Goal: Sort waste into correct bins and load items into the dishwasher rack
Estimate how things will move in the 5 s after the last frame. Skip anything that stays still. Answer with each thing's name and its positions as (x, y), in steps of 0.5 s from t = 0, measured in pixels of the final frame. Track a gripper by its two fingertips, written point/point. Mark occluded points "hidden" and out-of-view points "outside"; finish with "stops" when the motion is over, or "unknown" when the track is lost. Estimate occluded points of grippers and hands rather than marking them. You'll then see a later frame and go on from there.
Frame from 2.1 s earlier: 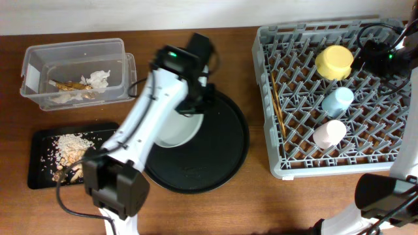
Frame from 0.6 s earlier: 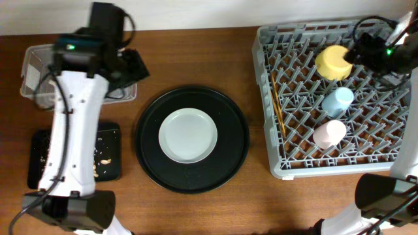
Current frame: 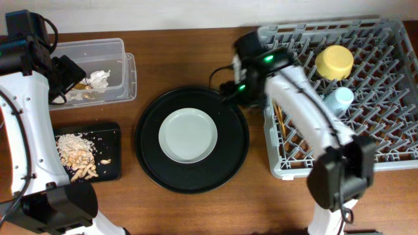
pale grey plate: (188, 135) (188, 135) (224, 103) (260, 71) (289, 47) (292, 52) (295, 56) stops
robot's right gripper: (219, 108)/(242, 107) (204, 132)/(220, 131) (214, 134)/(215, 134) (250, 100)/(250, 100) (334, 45)/(334, 45) (331, 50)/(332, 50) (294, 55)/(327, 55) (295, 81)/(337, 85) (298, 153)/(342, 154) (300, 160)/(343, 160) (296, 148)/(333, 147)

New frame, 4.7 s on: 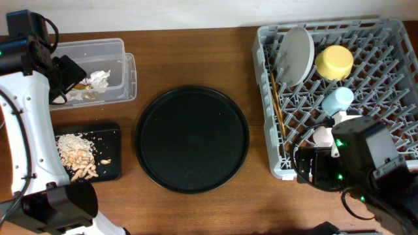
robot's left gripper: (44, 107)/(74, 81) (43, 107)/(73, 81) (44, 107)/(73, 81) (44, 107)/(73, 81) (43, 107)/(73, 81) (44, 107)/(73, 81) (51, 128)/(83, 105) (82, 158)/(111, 135) (98, 177)/(125, 159) (108, 154)/(140, 149) (104, 152)/(138, 148)
robot's right gripper: (296, 155)/(339, 154) (289, 148)/(323, 145) (287, 142)/(318, 138) (292, 143)/(325, 141) stops

